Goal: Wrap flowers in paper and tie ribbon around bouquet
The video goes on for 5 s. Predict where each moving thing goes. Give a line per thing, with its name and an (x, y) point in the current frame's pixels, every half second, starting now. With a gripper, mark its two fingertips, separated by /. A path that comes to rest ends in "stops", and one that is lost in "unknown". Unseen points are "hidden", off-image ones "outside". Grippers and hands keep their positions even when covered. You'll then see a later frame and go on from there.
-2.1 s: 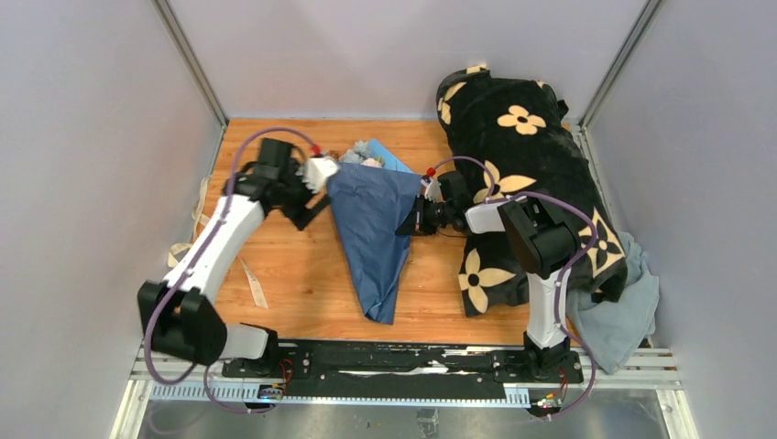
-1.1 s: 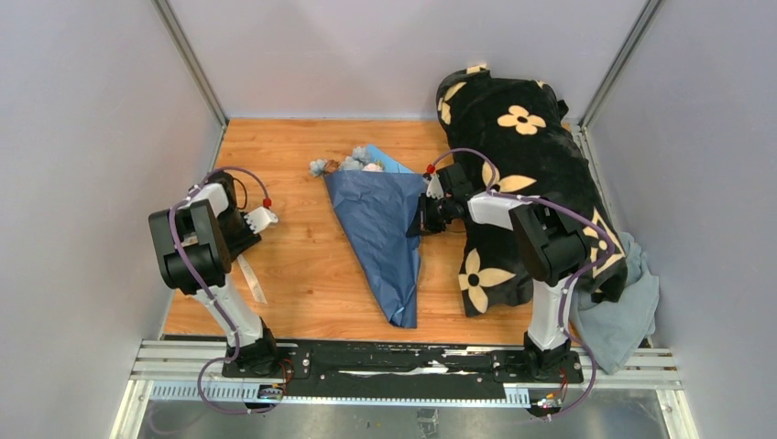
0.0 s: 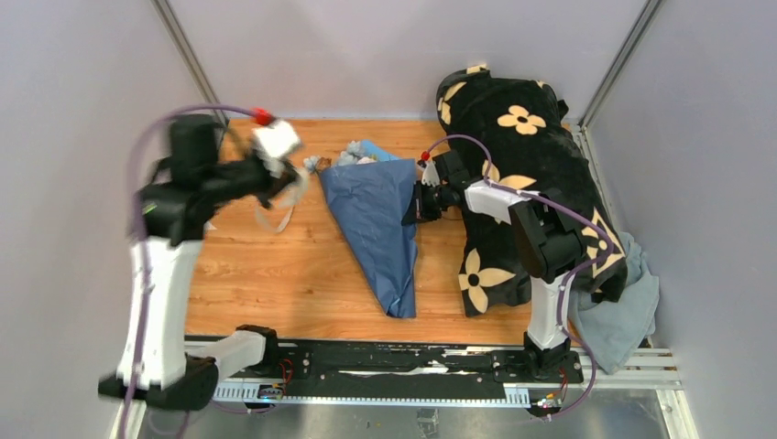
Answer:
flower bouquet in blue paper: (374, 216) (367, 186) (368, 184) (357, 211) (340, 239) (336, 246) stops
cream ribbon: (270, 204) (303, 246) (318, 254) (320, 255) (321, 255) (323, 257) (323, 257) (340, 264) (353, 267) (359, 271) (361, 273)
robot's left gripper: (303, 174)/(303, 174) (404, 317)/(404, 317) (454, 238)/(439, 274) (257, 166)/(287, 192) (202, 197)/(233, 200) (208, 193)/(233, 174) (219, 192)/(229, 185) (246, 186)/(246, 186) (345, 212)/(345, 212) (351, 246)/(351, 246) (350, 246)/(350, 246)
robot's right gripper: (403, 222)/(403, 222) (393, 187)/(393, 187) (390, 180)/(390, 180) (378, 196)/(378, 196) (360, 239)/(360, 239) (360, 248)/(360, 248) (362, 249)/(362, 249) (362, 248)/(362, 248) (363, 248)/(363, 248) (368, 252)/(375, 252) (399, 301)/(401, 275)

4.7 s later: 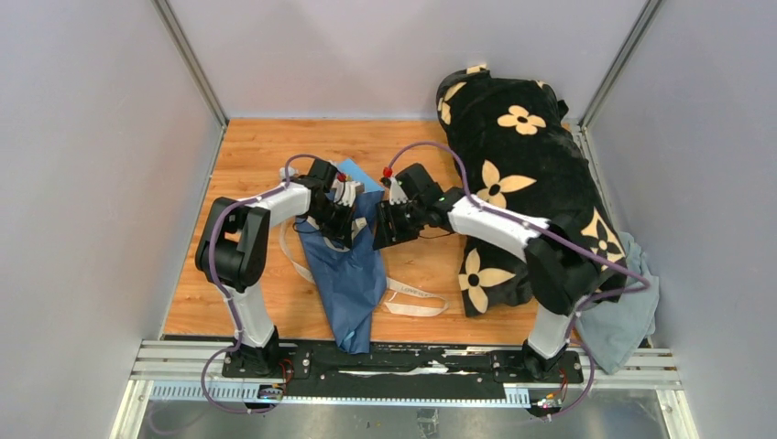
cream ribbon: (361, 273) (361, 273) (358, 273) (350, 258) (354, 243) (345, 246) (346, 240) (347, 240) (349, 248) stops
robot's left gripper: (351, 246)/(351, 246) (350, 246)/(350, 246) (350, 246)/(350, 246) (347, 241)/(347, 241) (346, 233)/(346, 233) (352, 234)/(352, 234) (344, 221)/(344, 221) (370, 242)/(370, 242) (359, 233)/(364, 261) (334, 215)/(348, 233) (343, 227)/(343, 227)
robot's right gripper: (374, 247)/(387, 244) (429, 339)/(416, 312) (448, 317)/(434, 300) (450, 254)/(450, 254) (445, 204)/(445, 204) (345, 226)/(345, 226) (343, 251)/(343, 251) (350, 224)/(350, 224) (344, 228)/(344, 228) stops

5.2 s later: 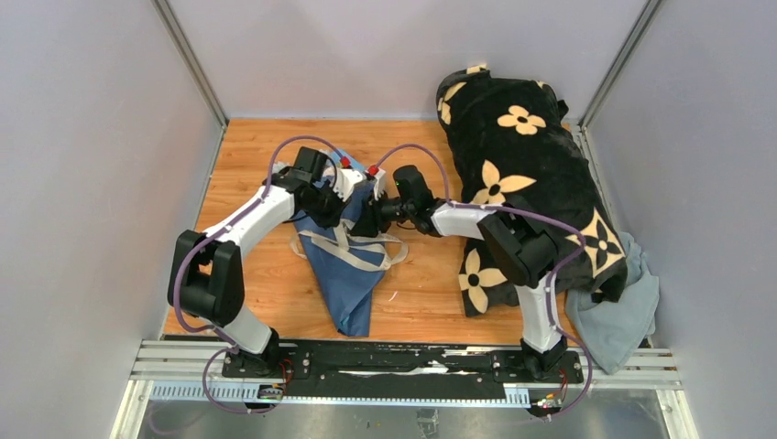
cream ribbon: (350, 249) (347, 244) (342, 241) (337, 247) (331, 259) (330, 260) (330, 260) (330, 257) (330, 256) (330, 254) (332, 246)
robot's left gripper: (339, 224)/(339, 224) (331, 228)/(331, 228) (311, 176)/(311, 176) (269, 249)/(273, 256) (323, 223)/(329, 248) (345, 233)/(347, 253) (347, 244)/(347, 244) (347, 241)/(347, 241) (345, 237)/(345, 237) stops
robot's right gripper: (350, 233)/(355, 227) (364, 254)/(369, 244) (374, 260)/(375, 259) (374, 260)/(374, 260) (372, 261)/(374, 252) (378, 277)/(376, 262) (363, 281)/(357, 261) (369, 287)/(365, 277) (374, 277)/(373, 270) (373, 271)/(373, 271) (385, 211)/(385, 211)

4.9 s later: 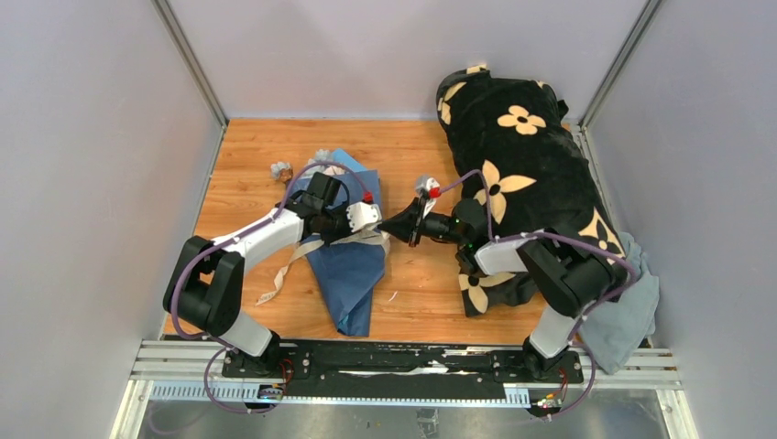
robot's left gripper: (344, 234)/(344, 234) (343, 235)/(343, 235) (342, 240)/(342, 240) (342, 220)/(342, 220) (341, 212)/(341, 212) (340, 214)/(340, 214) (338, 210)/(338, 210) (338, 211)/(338, 211) (341, 210)/(341, 210) (340, 211)/(340, 211) (296, 215)/(309, 239)
robot's right gripper: (378, 224)/(378, 224) (398, 182)/(398, 182) (372, 177)/(372, 177) (371, 220)/(375, 218) (389, 211)/(406, 201) (350, 243)/(364, 229) (345, 231)/(356, 222) (355, 227)/(367, 218) (340, 229)/(353, 220) (350, 230)/(355, 228) (352, 228)/(352, 228)

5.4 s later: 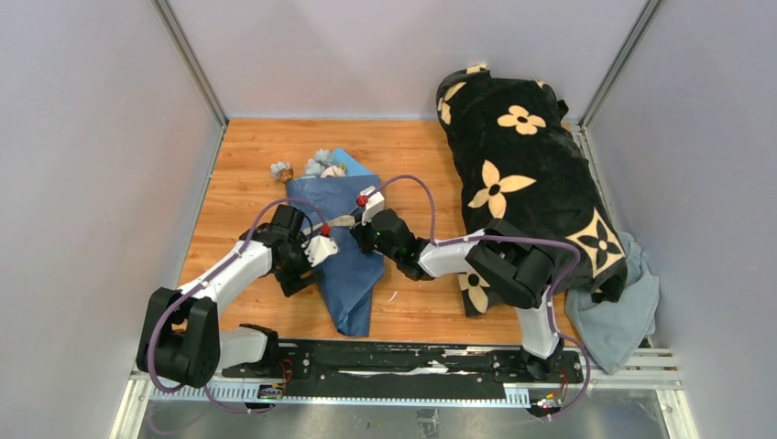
flower bouquet in blue paper: (339, 236) (339, 236) (337, 234) (336, 231) (342, 226) (344, 224) (344, 224) (336, 219) (339, 220) (349, 224) (355, 229)
cream ribbon: (324, 240) (330, 236) (340, 238) (351, 240) (362, 242) (359, 245) (357, 246) (342, 244) (343, 243) (352, 244) (358, 246)
robot's left gripper: (285, 265)/(297, 290) (285, 267)/(285, 267) (227, 239)/(227, 239) (203, 248)/(203, 248) (188, 265)/(188, 265) (262, 219)/(274, 242) (300, 238)/(307, 259) (268, 232)/(268, 232) (242, 248)/(242, 248) (311, 205)/(311, 205) (344, 228)/(344, 228)
robot's right gripper: (352, 229)/(352, 229) (355, 228)/(355, 228) (413, 232)/(413, 232) (489, 210)/(489, 210) (526, 214)/(527, 215) (419, 228)/(429, 204) (392, 263)/(392, 248) (416, 224)/(416, 224) (434, 246)/(434, 246) (400, 234)/(400, 234) (398, 245)/(399, 245)

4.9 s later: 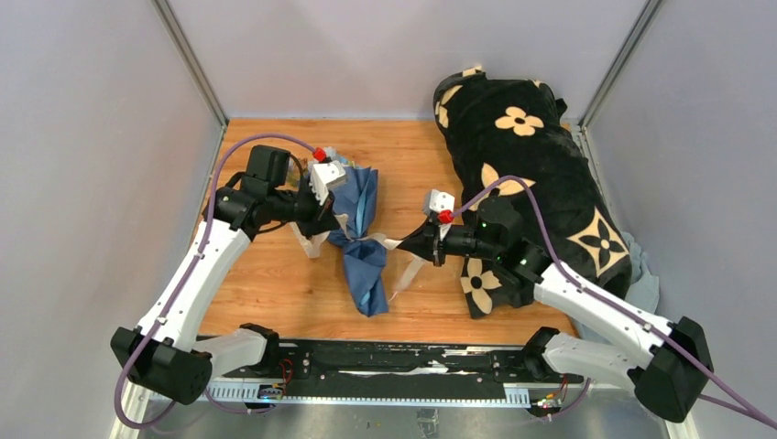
flower bouquet in blue paper: (356, 227) (352, 233) (348, 240) (346, 244) (352, 242) (358, 241) (361, 241) (354, 231) (349, 227) (358, 242) (364, 256)
cream ribbon: (358, 245) (358, 248) (358, 250) (358, 247) (359, 247) (360, 249) (360, 251) (368, 245) (372, 245) (369, 260) (370, 274)
robot's left gripper: (341, 225)/(341, 225) (317, 235)/(328, 252) (349, 251)/(347, 280) (376, 293)/(361, 316) (370, 301)/(355, 320) (339, 258)/(334, 290) (305, 252)/(316, 275) (314, 263)/(314, 263) (289, 264)/(289, 264) (332, 250)/(332, 250) (348, 249)/(348, 249)
robot's right gripper: (395, 244)/(395, 244) (407, 255)/(407, 255) (377, 217)/(377, 217) (364, 195)/(364, 195) (354, 192)/(354, 192) (382, 197)/(382, 197) (387, 199)/(387, 199) (409, 193)/(409, 193) (459, 226)/(459, 226) (417, 247)/(429, 227) (353, 268)/(360, 245)

